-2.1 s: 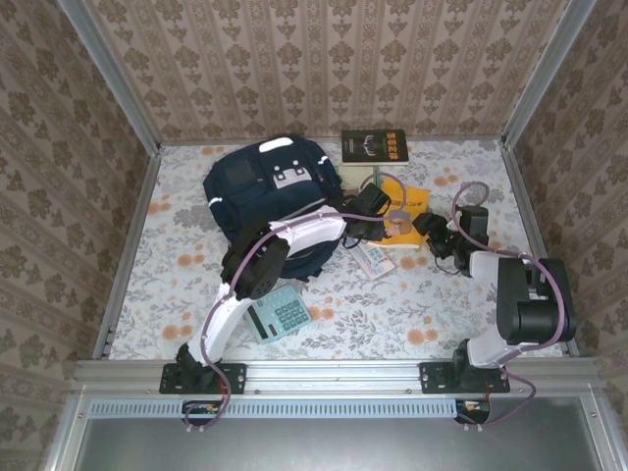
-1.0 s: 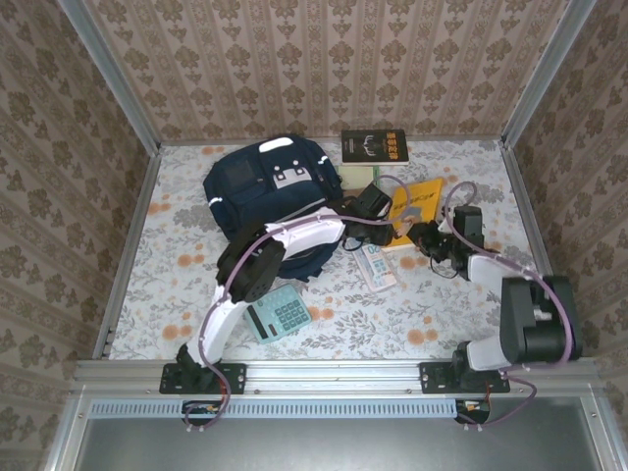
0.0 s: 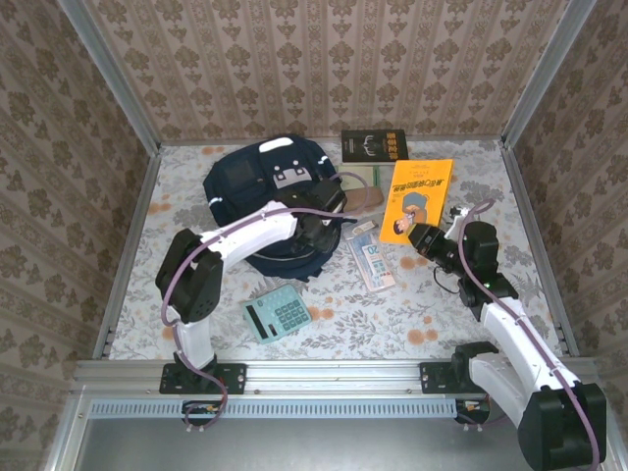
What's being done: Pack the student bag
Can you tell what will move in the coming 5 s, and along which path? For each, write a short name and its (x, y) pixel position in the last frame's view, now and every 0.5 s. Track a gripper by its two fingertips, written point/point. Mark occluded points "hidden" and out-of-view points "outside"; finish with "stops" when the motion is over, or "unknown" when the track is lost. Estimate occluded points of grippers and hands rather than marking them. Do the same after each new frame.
yellow book: (416, 201) (414, 201) (390, 209) (344, 220) (313, 206) (302, 195) (298, 197) (294, 198) hidden hidden hidden
robot's left gripper: (312, 236)/(325, 243) (312, 245)/(312, 245) (314, 218)/(314, 218) (304, 194)/(304, 194) (304, 187)/(304, 187) (306, 182)/(306, 182) (306, 184)/(306, 184) (306, 185)/(306, 185) (303, 183)/(303, 183) (299, 187)/(299, 187) (295, 222)/(295, 222)
robot's right gripper: (409, 228)/(412, 230) (407, 229)/(410, 231) (387, 237)/(390, 239) (340, 249)/(344, 251) (303, 224)/(306, 226) (285, 197)/(290, 204) (296, 200)/(314, 212) (305, 214)/(318, 221) (286, 207)/(294, 211) (308, 208)/(324, 213) (368, 203)/(379, 207)

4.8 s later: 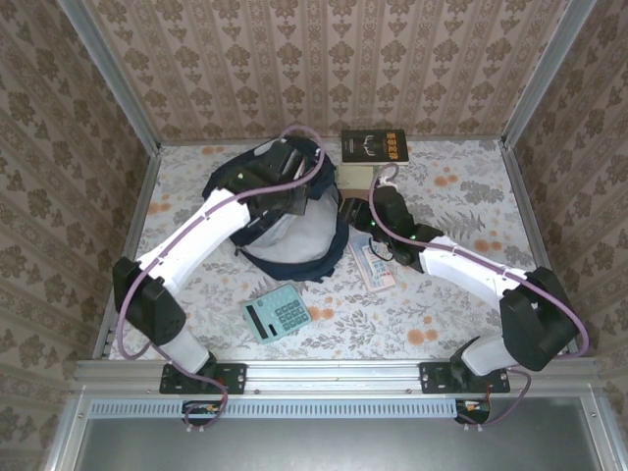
black book: (375, 147) (375, 147) (375, 147) (375, 147) (380, 152) (403, 178) (427, 203) (432, 210) (429, 225) (422, 239) (423, 241)
robot's left gripper: (295, 199)/(295, 199) (301, 234)/(301, 234) (293, 225)/(317, 231) (291, 223)/(321, 229) (292, 223)/(321, 229) (292, 224)/(321, 230) (293, 226)/(322, 233) (294, 226)/(323, 233) (292, 225)/(321, 232) (313, 238)/(338, 248) (365, 251)/(381, 259)
robot's right gripper: (346, 205)/(361, 210) (387, 197)/(387, 197) (391, 175)/(391, 175) (391, 162)/(391, 162) (392, 148)/(392, 148) (401, 164)/(402, 164) (414, 214)/(415, 215) (420, 201)/(421, 202) (420, 231)/(420, 232) (423, 243)/(429, 247) (437, 229)/(458, 248)

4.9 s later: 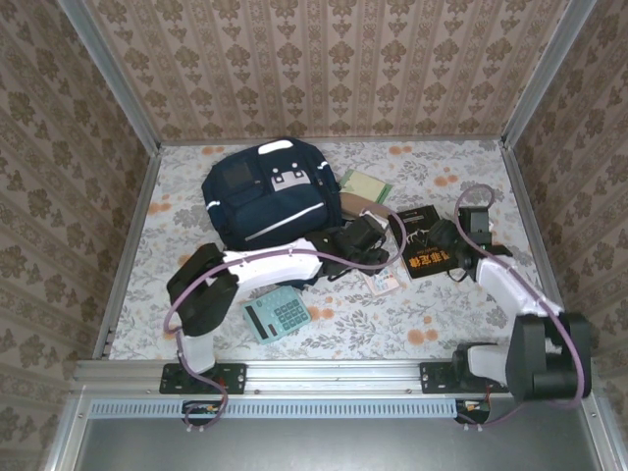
black book: (423, 241) (425, 241) (412, 247) (411, 247) (407, 243) (402, 238) (404, 234) (408, 231) (413, 224) (411, 222) (408, 223)
clear pack of pens: (372, 264) (372, 264) (366, 264) (366, 264) (362, 261) stops
robot's left gripper: (363, 248)/(380, 256) (368, 254)/(383, 261) (371, 250)/(384, 255) (379, 250)/(387, 253) (382, 252)/(387, 253) (375, 244)/(378, 244) (381, 247)/(384, 248) (379, 248)/(385, 249) (351, 219)/(367, 225) (298, 251)/(316, 261) (303, 251)/(316, 259)
robot's right gripper: (438, 232)/(458, 249) (434, 225)/(453, 245) (424, 243)/(441, 261) (426, 248)/(444, 264) (422, 248)/(437, 263) (414, 242)/(424, 254) (406, 233)/(413, 243) (411, 241)/(413, 244) (419, 236)/(421, 238) (414, 236)/(417, 238) (413, 237)/(415, 239)

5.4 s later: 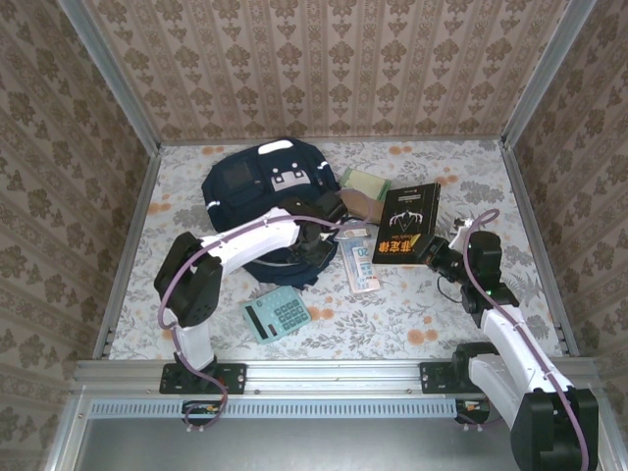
black book: (406, 225) (382, 230) (358, 228) (335, 214) (313, 200) (298, 201) (290, 200) hidden hidden hidden hidden
small clear stationery box: (354, 233) hidden hidden hidden hidden hidden hidden hidden hidden hidden (388, 237)
robot's left gripper: (310, 254)/(310, 254) (306, 222)/(306, 222) (295, 191)/(295, 191) (301, 184)/(301, 184) (305, 181)/(305, 181) (306, 183)/(306, 183) (307, 184)/(307, 184) (302, 184)/(302, 184) (283, 202)/(283, 202) (284, 214)/(284, 214) (285, 215)/(285, 215)
robot's right gripper: (412, 239)/(414, 241) (404, 242)/(406, 244) (356, 247)/(358, 248) (316, 223)/(319, 226) (305, 202)/(307, 205) (295, 205)/(308, 215) (293, 207)/(296, 209) (299, 218)/(314, 225) (327, 225)/(348, 228) (353, 221)/(377, 224) (363, 189)/(372, 192)

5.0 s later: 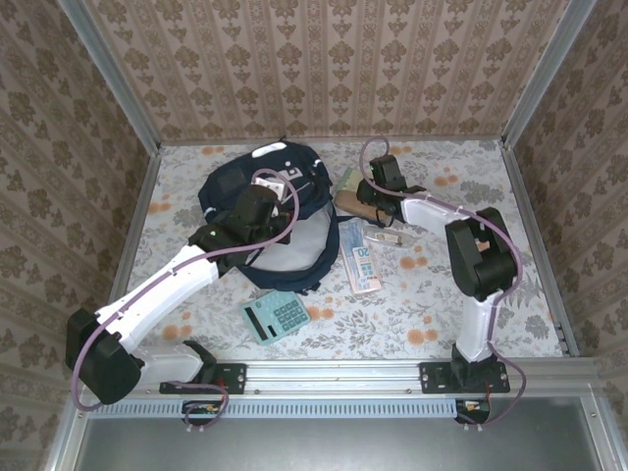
small green notebook: (363, 185) (364, 185) (414, 212) (416, 244) (408, 250) (401, 255) (396, 258) (396, 258) (396, 258) hidden hidden
small clear stationery box: (388, 237) (388, 237) (388, 237) (384, 245) (378, 246) (373, 248) stops
robot's right gripper: (363, 190)/(372, 192) (369, 186)/(374, 188) (414, 212)/(418, 215) (420, 231)/(434, 240) (423, 227)/(437, 235) (401, 250)/(416, 258) (400, 252)/(426, 262) (387, 262)/(420, 270) (382, 274)/(416, 277) stops

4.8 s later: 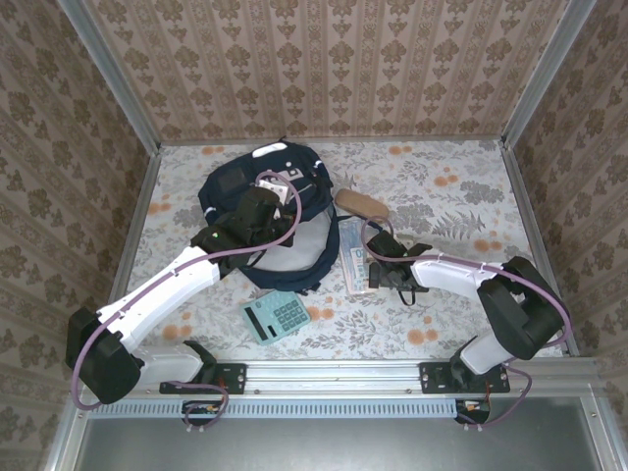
small green notebook: hidden hidden (383, 250) (339, 247) (297, 242) (289, 238) hidden hidden hidden hidden hidden
robot's left gripper: (290, 218)/(290, 218) (290, 218)/(290, 218) (290, 218)/(290, 218) (287, 208)/(287, 208) (284, 197)/(284, 197) (283, 197)/(283, 197) (275, 193)/(275, 193) (276, 195)/(276, 195) stops
robot's right gripper: (380, 278)/(415, 280) (387, 273)/(418, 276) (386, 264)/(417, 265) (334, 278)/(362, 267) (300, 264)/(327, 251) (285, 247)/(312, 235) (264, 218)/(292, 209) (276, 227)/(308, 216) (293, 234)/(294, 234) (284, 214)/(286, 214) (298, 236)/(312, 233)

